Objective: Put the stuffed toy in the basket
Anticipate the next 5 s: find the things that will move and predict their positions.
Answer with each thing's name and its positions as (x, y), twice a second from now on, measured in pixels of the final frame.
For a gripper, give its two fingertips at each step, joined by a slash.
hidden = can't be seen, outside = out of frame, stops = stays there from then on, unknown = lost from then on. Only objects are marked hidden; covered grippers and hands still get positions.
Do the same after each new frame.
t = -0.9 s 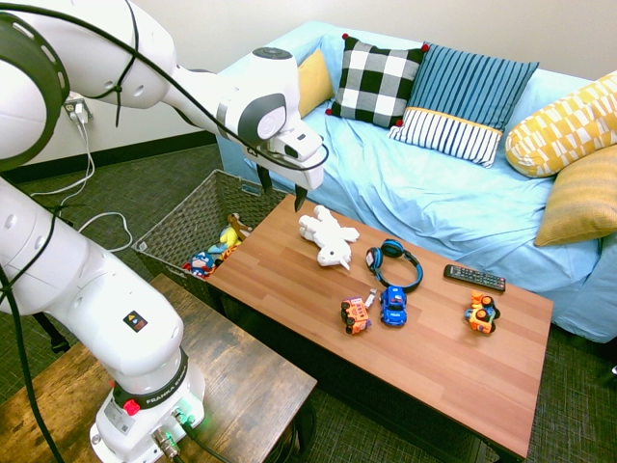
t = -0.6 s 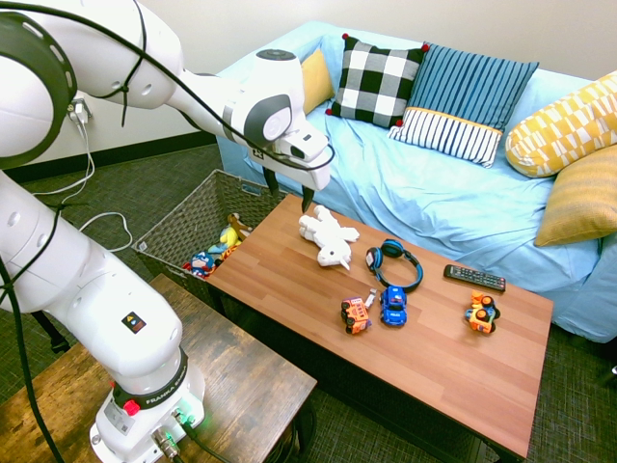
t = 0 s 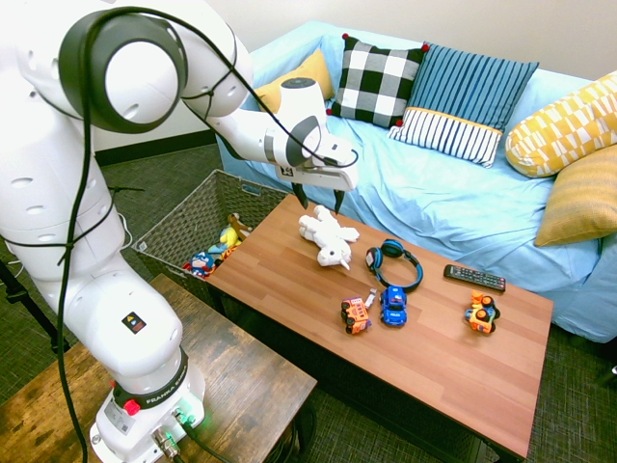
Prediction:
white plush unicorn: (329, 237) (329, 237) (329, 237) (329, 237) (330, 238) (329, 240) (329, 242) (329, 239) (306, 211) (283, 183) (253, 186)
gripper: (335, 211)/(307, 206) (337, 212)/(309, 210) (336, 230)/(309, 231) (339, 239)/(313, 240) (343, 244)/(317, 244) (338, 247)/(319, 246) (332, 251)/(323, 250) (333, 246)/(328, 246) (325, 217)/(320, 217) (283, 189)/(278, 189) (244, 184)/(240, 184)

